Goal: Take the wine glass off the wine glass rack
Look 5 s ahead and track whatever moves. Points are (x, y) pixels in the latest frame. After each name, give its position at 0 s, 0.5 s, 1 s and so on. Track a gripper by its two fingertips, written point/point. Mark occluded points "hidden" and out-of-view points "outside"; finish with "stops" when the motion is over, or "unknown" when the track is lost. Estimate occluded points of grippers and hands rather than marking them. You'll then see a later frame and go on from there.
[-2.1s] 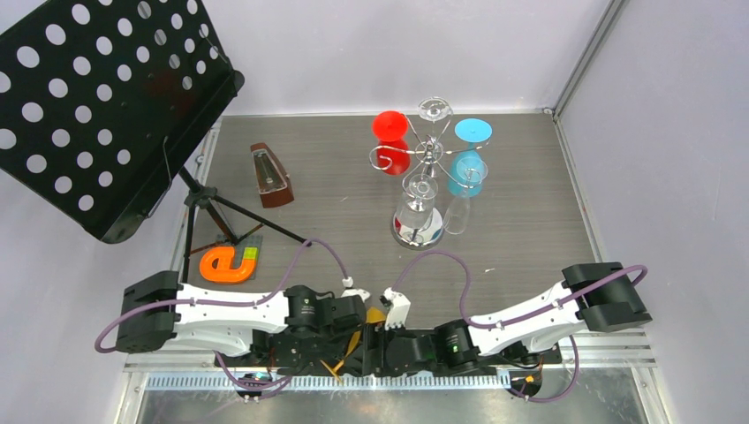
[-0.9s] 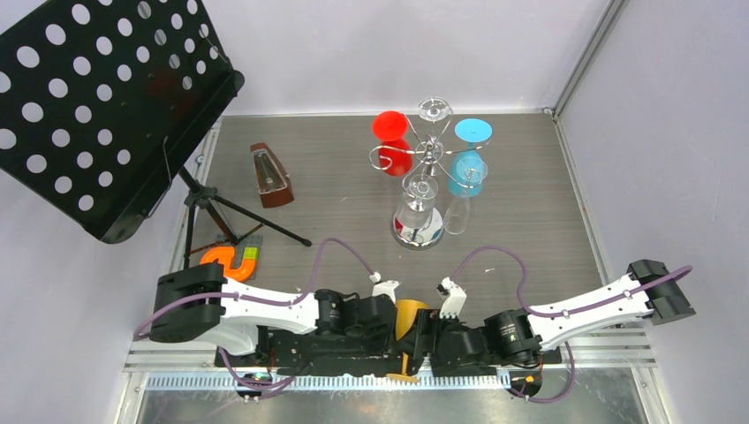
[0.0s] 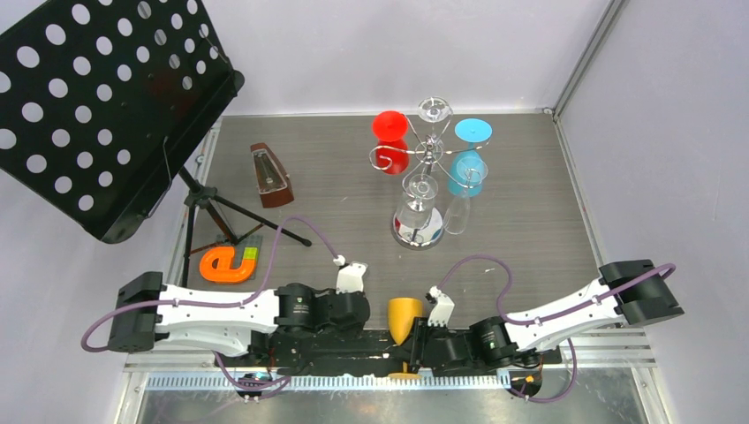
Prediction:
orange plastic wine glass: (405, 329) (403, 324) (393, 308) (384, 291) (371, 289) (364, 290) (361, 293) (352, 291) (344, 290) (340, 289) (339, 280)
robot's left gripper: (361, 325)/(362, 325) (350, 318)/(351, 318) (328, 285)/(353, 291) (304, 256)/(336, 260) (312, 260)/(341, 267) (316, 266)/(342, 275) (300, 266)/(327, 274) (300, 270)/(325, 279) (308, 276)/(325, 284) (319, 280)/(320, 281) (321, 275)/(321, 275)
robot's right gripper: (397, 353)/(405, 353) (401, 351)/(403, 350) (399, 329)/(401, 328) (398, 311)/(400, 309) (391, 300)/(392, 297) (383, 291)/(384, 289) (380, 294)/(382, 291) (373, 295)/(374, 292) (362, 289)/(363, 287) (360, 288)/(361, 285) (359, 290)/(367, 273)

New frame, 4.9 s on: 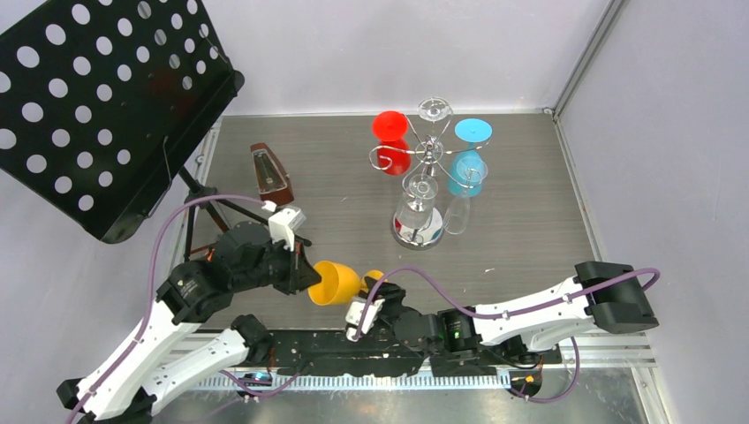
orange plastic wine glass: (339, 283) (338, 256) (335, 220) (326, 198) (322, 183) stops
robot's left gripper: (321, 276)/(322, 277) (317, 251)/(318, 251) (315, 217)/(316, 217) (308, 193)/(309, 193) (302, 179)/(303, 179) (309, 176)/(310, 176) (310, 173)/(310, 173) (306, 175)/(312, 175) (296, 172)/(317, 172) (298, 160)/(323, 158) (326, 157)/(349, 152)
robot's right gripper: (360, 289)/(365, 277) (370, 287)/(384, 262) (369, 265)/(390, 235) (393, 183)/(427, 161) (453, 141)/(494, 130) (452, 150)/(488, 141) (444, 161)/(479, 151) (447, 162)/(483, 153) (451, 162)/(488, 153) (459, 169)/(496, 160) (466, 171)/(504, 163)

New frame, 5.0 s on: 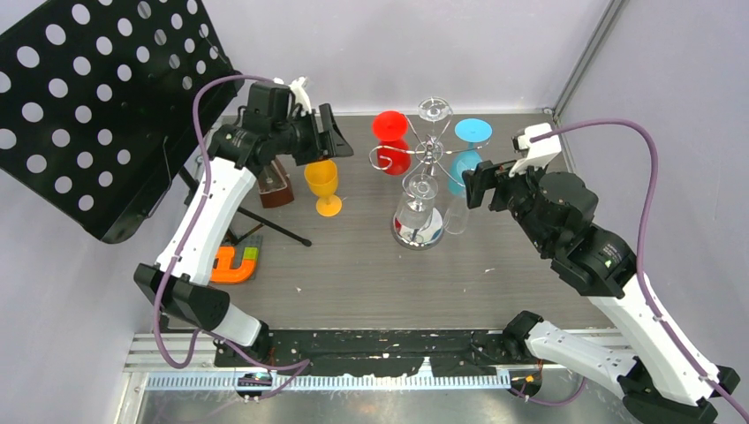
red plastic wine glass: (392, 144) (394, 145) (393, 144) (393, 144) (392, 144) (387, 146) (386, 144) (386, 134) (390, 129) (393, 132) (392, 146)
robot's left gripper: (329, 156)/(352, 150) (354, 140)/(370, 129) (365, 137)/(376, 124) (373, 133)/(378, 125) (378, 129)/(379, 127) (379, 126)/(380, 126) (380, 124)/(380, 124) (377, 116)/(377, 116) (381, 104)/(381, 103) (391, 107)/(391, 107) (390, 127)/(391, 126)
robot's right gripper: (466, 172)/(504, 163) (467, 178)/(504, 170) (470, 183)/(506, 175) (472, 185)/(507, 176) (470, 188)/(505, 180) (471, 189)/(506, 180) stops

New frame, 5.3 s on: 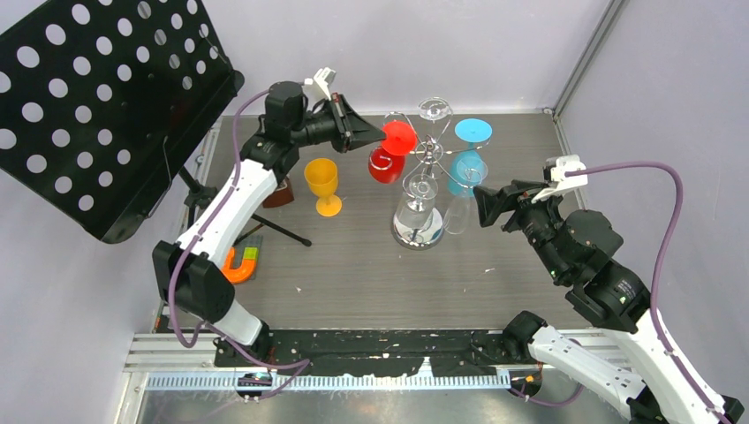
red plastic wine glass: (391, 155) (364, 154) (346, 165) (340, 211) (336, 318) (310, 327) (313, 309) (322, 299) (310, 311) (313, 308) (326, 293)
robot's left gripper: (384, 134)/(384, 134) (355, 132)/(355, 131) (334, 151)/(334, 151) (328, 203)/(328, 203) (332, 248)/(333, 249) (337, 259)/(337, 259) (336, 267)/(343, 269) (300, 261)/(327, 259) (277, 256)/(308, 251) (273, 269)/(304, 268) (281, 269)/(300, 269)
robot's right gripper: (475, 186)/(510, 179) (476, 185)/(510, 179) (474, 189)/(508, 182) (456, 214)/(483, 199) (430, 247)/(451, 228) (426, 250)/(449, 234) (421, 267)/(442, 250) (409, 277)/(430, 258) (412, 278)/(433, 259) (414, 280)/(436, 261) (418, 278)/(440, 260)

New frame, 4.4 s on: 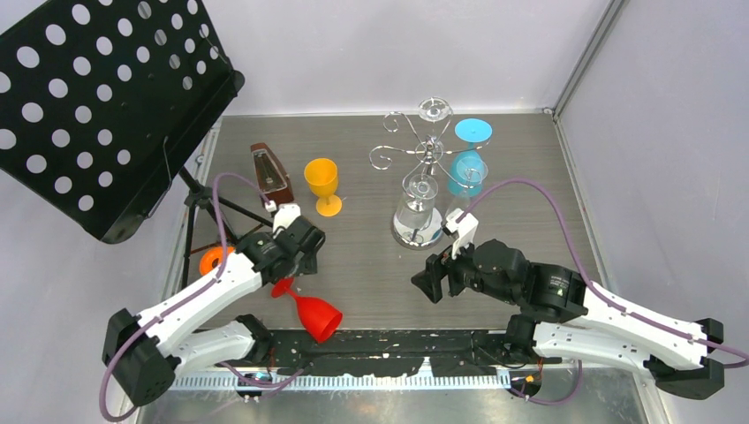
red plastic wine glass: (310, 312) (323, 298) (332, 281) (335, 276) (336, 268) (340, 256) (342, 237) (339, 232) stops
robot's left gripper: (273, 266)/(305, 263) (277, 269)/(300, 268) (295, 268)/(296, 268) (297, 268)/(298, 268) (295, 261)/(296, 261) (295, 256)/(296, 256) (302, 250)/(303, 249) (307, 247)/(307, 246) (314, 249)/(314, 249) (319, 251)/(319, 251) (320, 251)/(320, 251)
robot's right gripper: (413, 279)/(435, 260) (417, 279)/(439, 260) (418, 279)/(440, 261) (417, 280)/(439, 262) (400, 289)/(421, 268) (390, 291)/(408, 265) (379, 296)/(393, 264) (352, 292)/(369, 259) (325, 273)/(349, 243) (310, 262)/(335, 236) (317, 248)/(326, 241)

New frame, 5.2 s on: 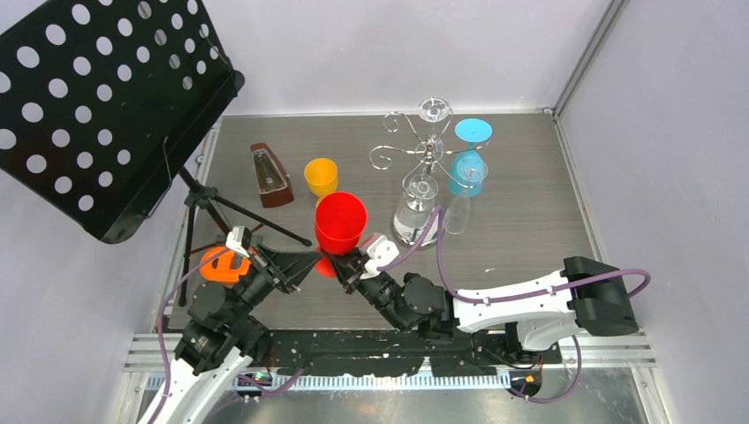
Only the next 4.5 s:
red plastic wine glass: (338, 230) (355, 230) (379, 239) (382, 259) (373, 268) (363, 270) (358, 273) (346, 255) (340, 243) (335, 231)
robot's left gripper: (321, 252)/(321, 251) (329, 266)/(324, 258) (326, 266)/(332, 262) (314, 262)/(328, 262) (323, 270)/(338, 269) (329, 275)/(340, 274) (336, 274)/(336, 274) (322, 255)/(323, 255) (310, 235)/(311, 235) (317, 227)/(318, 227)
robot's right gripper: (325, 244)/(326, 243) (343, 243)/(346, 240) (387, 250)/(389, 248) (407, 266)/(409, 263) (399, 265)/(400, 262) (385, 268)/(386, 265) (382, 269)/(385, 261) (388, 278)/(402, 251) (408, 270)/(430, 240) (433, 252)/(459, 223)

